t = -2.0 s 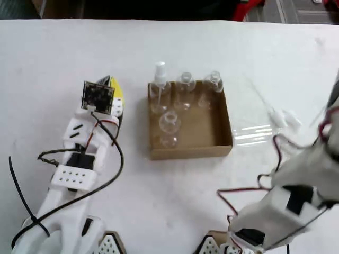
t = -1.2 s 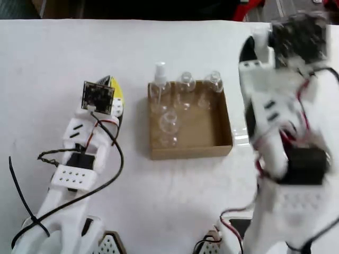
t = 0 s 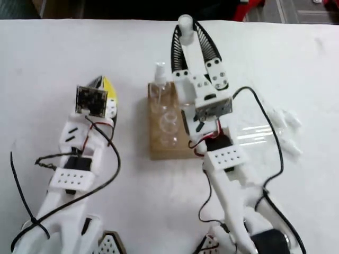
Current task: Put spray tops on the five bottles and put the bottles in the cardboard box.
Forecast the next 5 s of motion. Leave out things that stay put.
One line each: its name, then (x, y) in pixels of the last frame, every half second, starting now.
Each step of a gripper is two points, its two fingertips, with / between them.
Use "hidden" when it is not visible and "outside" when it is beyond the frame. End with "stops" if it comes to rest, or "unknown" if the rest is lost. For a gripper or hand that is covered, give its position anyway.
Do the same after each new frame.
white spray top: (186, 34) (183, 42) (186, 41) (186, 41) (187, 41) (188, 44) (187, 56) (186, 68) (185, 75) (187, 77) (187, 77)
right gripper: (178, 24)/(194, 19) (174, 32)/(189, 26) (178, 31)/(193, 26) (178, 30)/(193, 25) (179, 31)/(194, 26) (181, 34)/(195, 30) (180, 46)/(193, 42) (179, 57)/(191, 53) (178, 64)/(190, 60) (180, 64)/(199, 57) (178, 65)/(198, 57)

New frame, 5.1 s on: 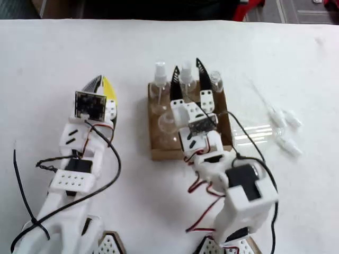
right gripper: (177, 66)/(197, 58) (200, 50)/(225, 43) (293, 59)/(303, 64) (332, 80)/(338, 93) (301, 120)/(317, 127) (293, 125)/(309, 133) (289, 120)/(304, 126) (298, 120)/(306, 124) (325, 107)/(329, 112) (338, 97)/(338, 102) (331, 104)/(337, 104)

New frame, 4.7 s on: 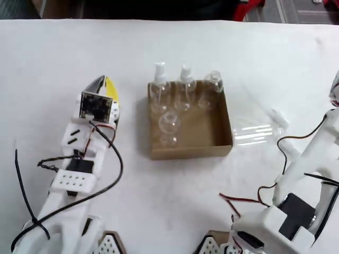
right gripper: (338, 94)/(338, 99) (325, 112)/(336, 108) (312, 121)/(324, 114) (308, 122)/(321, 114) (306, 120)/(319, 114) (302, 122)/(315, 116) (302, 120)/(311, 116) (319, 107)/(327, 103) (332, 94)/(338, 89) (307, 93)/(315, 88) (282, 92)/(291, 87)

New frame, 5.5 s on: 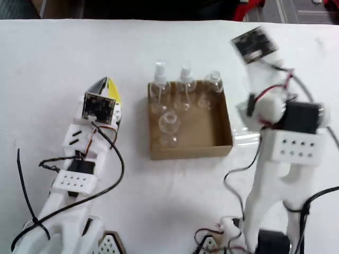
white spray top: hidden hidden (238, 64) (239, 44) (240, 24) (235, 23) (231, 23) (229, 23) (228, 26) (223, 38) (222, 50)
right gripper: (256, 91)/(268, 86) (247, 71)/(260, 66) (234, 53)/(249, 50) (232, 30)/(247, 28) (232, 11)/(248, 10) (228, 10)/(244, 9) (224, 8)/(241, 8) (221, 8)/(238, 8) (220, 11)/(237, 11) (216, 23)/(230, 23) (215, 35)/(227, 34)

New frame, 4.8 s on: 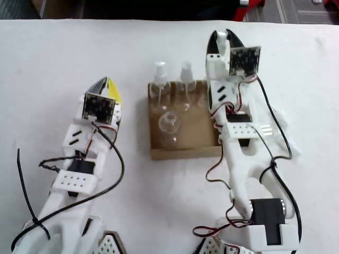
white spray top: (221, 44) (222, 57) (226, 60) (225, 63) (223, 66) (213, 75) stops
right gripper: (215, 30)/(227, 29) (216, 43)/(228, 42) (222, 45)/(233, 45) (221, 48)/(232, 48) (219, 50)/(232, 49) (214, 51)/(235, 50) (248, 31)/(271, 33) (283, 86)/(301, 98) (284, 107)/(300, 119) (282, 120)/(296, 132) (275, 122)/(288, 134)

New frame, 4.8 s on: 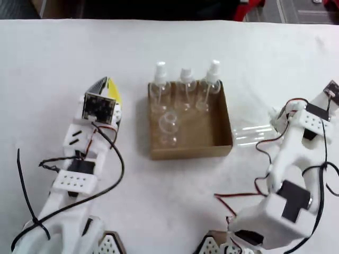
clear plastic bottle: (256, 135) (255, 132) (254, 132) (259, 125) (268, 113) (276, 101) (252, 115) (230, 105) (217, 113) (211, 119) (208, 123)
right gripper: (278, 122)/(291, 134) (275, 120)/(287, 133) (273, 121)/(282, 131) (278, 112)/(285, 121) (288, 96)/(296, 105) (298, 80)/(306, 89) (271, 75)/(286, 79) (241, 78)/(255, 78) (210, 94)/(224, 91) (204, 99)/(217, 97) (205, 101)/(217, 100)

